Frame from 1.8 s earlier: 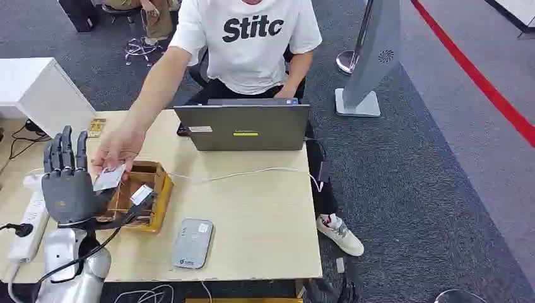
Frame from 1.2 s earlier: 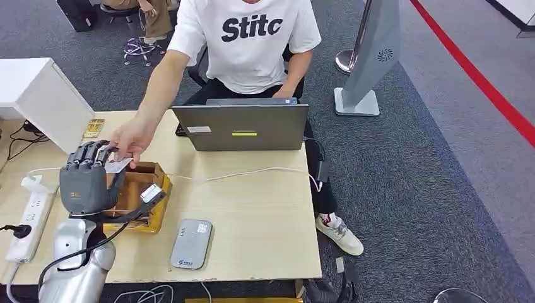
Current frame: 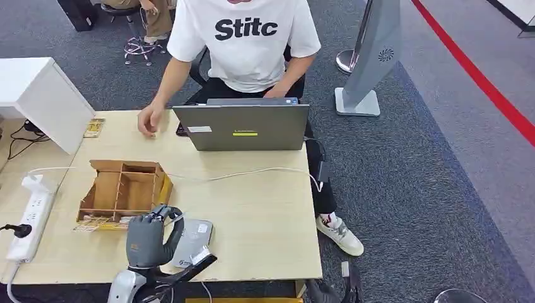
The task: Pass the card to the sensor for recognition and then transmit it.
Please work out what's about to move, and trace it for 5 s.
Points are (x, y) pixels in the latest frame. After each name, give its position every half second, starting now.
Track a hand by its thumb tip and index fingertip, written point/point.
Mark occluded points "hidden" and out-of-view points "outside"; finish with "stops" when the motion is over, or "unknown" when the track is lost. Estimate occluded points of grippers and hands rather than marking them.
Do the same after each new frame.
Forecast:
white card: (172, 221) (190, 231) (196, 236) (169, 199) (141, 165) (139, 163) (134, 146) (131, 129) (137, 131) stops
left robot hand: (180, 219)/(178, 212) (195, 232)/(193, 223) (201, 237)/(201, 227) (175, 199)/(173, 191) (147, 164)/(145, 159) (144, 166)/(139, 157) (152, 172)/(135, 147) (170, 206)/(152, 163) (171, 246)/(166, 201) (145, 253)/(143, 209) (113, 249)/(105, 204)
human hand on the left: (155, 130)/(151, 137) (159, 130)/(159, 138) (161, 130)/(163, 138) (149, 131)/(143, 135) (144, 142)/(128, 142) (151, 157)/(135, 156) (140, 140)/(130, 140) (135, 124)/(129, 127) (136, 121)/(132, 127) (130, 117)/(125, 121) (127, 117)/(121, 118)
human hand on the right: (265, 96)/(269, 103) (264, 96)/(269, 103) (263, 96)/(268, 103) (262, 96)/(267, 103) (264, 97)/(269, 103) (266, 97)/(271, 103) (265, 97)/(269, 103) (264, 96)/(268, 103) (264, 96)/(269, 103) (255, 56)/(255, 57) outside

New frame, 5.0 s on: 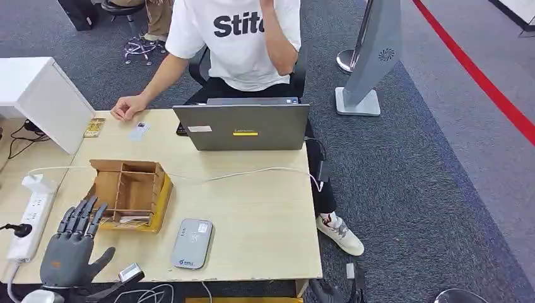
yellow printed card: (127, 223) (127, 223) (127, 223) (127, 223) (130, 219) (133, 213) (130, 184) (126, 163) (121, 154) (120, 143) (123, 131)
left robot hand: (113, 249)/(105, 204) (113, 251)/(105, 206) (119, 247)/(111, 204) (130, 236)/(123, 193) (132, 224)/(129, 200) (128, 217)/(128, 208) (121, 190)/(121, 183) (115, 170)/(115, 163) (114, 168)/(111, 156) (109, 196)/(101, 172) (102, 242)/(87, 205)
human hand on the left: (127, 117)/(121, 118) (127, 117)/(121, 118) (128, 117)/(122, 119) (127, 118)/(121, 119) (127, 118)/(121, 119) (128, 118)/(122, 119) (119, 113)/(109, 122) (117, 137)/(104, 144) (116, 152)/(102, 153) (115, 140)/(103, 141) (118, 126)/(110, 126)
human hand on the right: outside outside outside outside outside (258, 7)/(261, 0) (267, 46)/(274, 51) (277, 63)/(283, 72) (281, 46)/(280, 51) (283, 40)/(279, 46) (286, 42)/(282, 51)

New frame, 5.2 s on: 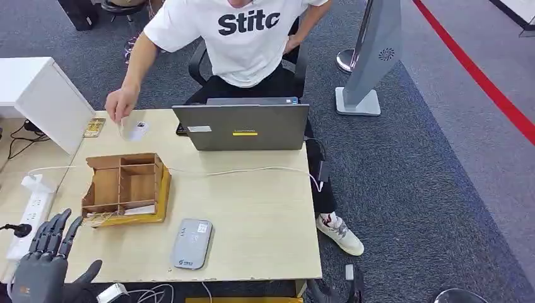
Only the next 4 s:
yellow printed card: (125, 126) (125, 131) (124, 135) (124, 135) (124, 135) (124, 134) (121, 130) (109, 102) (97, 67)
left robot hand: (99, 261)/(81, 218) (93, 247)/(73, 205) (92, 235)/(71, 194) (111, 227)/(96, 190) (122, 220)/(112, 192) (118, 215)/(115, 201) (117, 211)/(116, 203) (121, 211)/(112, 190) (127, 216)/(107, 174)
human hand on the left: (120, 120)/(113, 120) (126, 125)/(118, 128) (131, 129)/(122, 135) (131, 129)/(121, 134) (130, 129)/(121, 134) (130, 129)/(121, 134) (127, 126)/(119, 130) (114, 100)/(104, 100) (100, 69)/(86, 66)

